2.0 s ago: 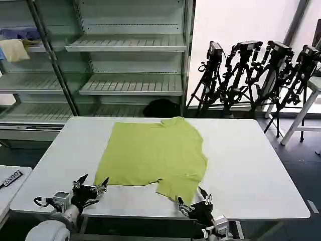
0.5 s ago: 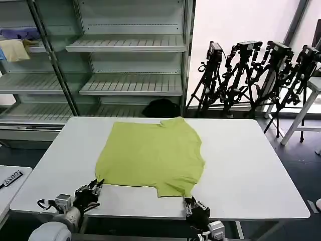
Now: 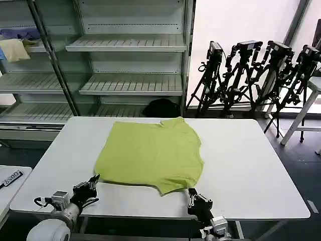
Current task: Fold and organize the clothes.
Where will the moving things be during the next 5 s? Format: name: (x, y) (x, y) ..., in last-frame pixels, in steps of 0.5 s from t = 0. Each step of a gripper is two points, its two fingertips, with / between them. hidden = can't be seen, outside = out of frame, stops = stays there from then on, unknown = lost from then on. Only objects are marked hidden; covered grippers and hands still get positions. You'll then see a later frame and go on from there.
lime green T-shirt: (152, 155) (153, 148) (153, 143) (153, 142) (153, 141) (153, 141) (153, 142) (153, 142) (153, 142) (153, 142) (150, 149)
robot's left gripper: (98, 173)/(98, 173) (102, 161)/(102, 161) (103, 147)/(103, 147) (104, 145)/(104, 145) (97, 142)/(113, 145) (94, 139)/(110, 141) (93, 145)/(109, 147) (92, 149)/(108, 151) (101, 154)/(101, 154) (103, 155)/(103, 155) (99, 154)/(99, 154)
robot's right gripper: (190, 179)/(190, 179) (191, 161)/(191, 161) (188, 149)/(188, 149) (186, 140)/(186, 140) (178, 138)/(194, 135) (184, 139)/(200, 136) (189, 153)/(205, 151) (193, 157)/(199, 156) (195, 158)/(195, 158) (195, 158)/(195, 158) (197, 159)/(197, 159)

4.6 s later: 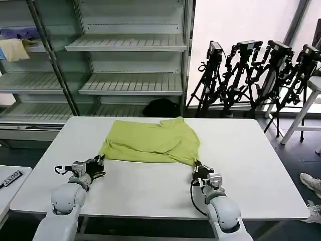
lime green T-shirt: (152, 142) (149, 151) (146, 159) (141, 168) (139, 173) stops
robot's left gripper: (102, 155)/(102, 155) (98, 155)/(98, 155) (92, 172)/(92, 172) (80, 183)/(80, 183) (69, 192)/(89, 192) (61, 181)/(82, 180) (80, 150)/(99, 153) (92, 137)/(108, 142) (90, 139)/(105, 143) (89, 142)/(103, 145) (89, 144)/(103, 147)
robot's right gripper: (196, 158)/(196, 158) (197, 160)/(197, 160) (198, 172)/(198, 172) (197, 186)/(197, 186) (185, 195)/(204, 190) (188, 184)/(208, 180) (176, 152)/(193, 149) (169, 132)/(184, 130) (168, 130)/(182, 128) (168, 133)/(182, 131) (169, 137)/(178, 135)

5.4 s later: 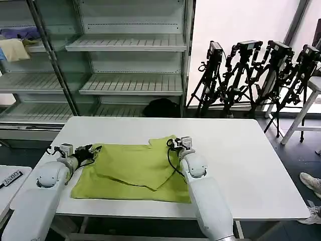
lime green T-shirt: (137, 172) (137, 170) (136, 169) (135, 174) (134, 177) (134, 179) stops
robot's left gripper: (94, 146)/(99, 146) (98, 144)/(98, 144) (95, 139)/(95, 139) (94, 149)/(94, 149) (89, 156)/(89, 156) (89, 162)/(90, 162) (81, 164)/(96, 167) (79, 161)/(96, 163) (75, 163)/(92, 164) (71, 172)/(89, 171) (85, 174)/(85, 174)
robot's right gripper: (173, 137)/(174, 137) (173, 136)/(173, 136) (169, 132)/(169, 132) (179, 146)/(179, 146) (179, 157)/(179, 157) (181, 164)/(181, 164) (173, 172)/(189, 168) (177, 174)/(194, 169) (189, 152)/(207, 150) (196, 141)/(214, 140) (197, 140)/(216, 139)

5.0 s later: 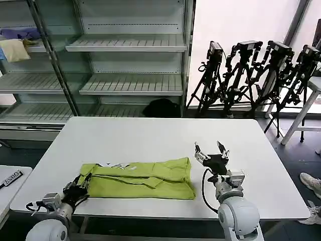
lime green T-shirt: (135, 180) (127, 179) (94, 174) (76, 170) (90, 172) (93, 174) stops
robot's left gripper: (85, 174)/(85, 174) (83, 173)/(83, 173) (43, 155)/(43, 155) (30, 141)/(30, 141) (84, 149)/(84, 149) (105, 157)/(105, 157) (105, 161)/(121, 166) (111, 164)/(127, 168) (112, 165)/(129, 167) (70, 150)/(89, 150) (57, 162)/(75, 161)
robot's right gripper: (197, 140)/(216, 139) (198, 144)/(216, 143) (199, 146)/(217, 145) (199, 149)/(217, 148) (195, 152)/(212, 150) (194, 155)/(211, 152) (193, 156)/(210, 154) (193, 156)/(209, 154) (192, 156)/(209, 154) (188, 154)/(204, 151) (186, 151)/(202, 147)

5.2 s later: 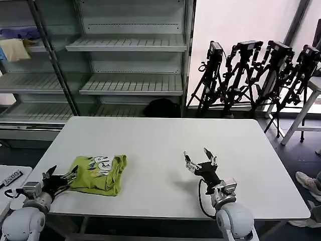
lime green T-shirt: (94, 175) (94, 175) (93, 174) (79, 167) (63, 158) (91, 163) (119, 165) (131, 167) (142, 168) (150, 169) (152, 170)
robot's left gripper: (57, 164)/(76, 163) (69, 168)/(70, 168) (75, 170)/(75, 170) (62, 157)/(62, 157) (35, 131)/(35, 131) (103, 151)/(103, 151) (149, 153)/(149, 153) (165, 155)/(181, 164) (150, 149)/(166, 157) (118, 146)/(136, 151) (107, 147)/(124, 150)
robot's right gripper: (186, 150)/(202, 146) (186, 150)/(203, 146) (187, 149)/(204, 146) (188, 150)/(204, 147) (188, 151)/(205, 148) (194, 156)/(210, 154) (194, 156)/(210, 154) (189, 154)/(206, 152) (176, 165)/(192, 163) (169, 176)/(176, 176) (174, 178)/(174, 178)

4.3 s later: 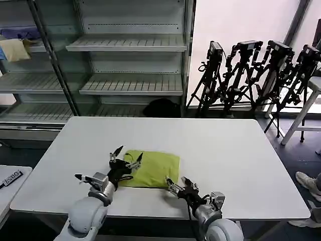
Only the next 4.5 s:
lime green T-shirt: (149, 169) (151, 170) (152, 170) (161, 173) stops
robot's left gripper: (129, 146)/(146, 152) (109, 147)/(127, 150) (102, 147)/(120, 150) (98, 150)/(115, 152) (90, 147)/(108, 148) (82, 145)/(100, 146) (82, 148)/(100, 150) stops
robot's right gripper: (169, 174)/(183, 173) (173, 178)/(173, 178) (177, 176)/(177, 176) (187, 178)/(188, 178) (191, 174)/(207, 174) (227, 166)/(245, 164) (236, 161)/(256, 159) (237, 161)/(256, 158) (234, 160)/(253, 157) unknown

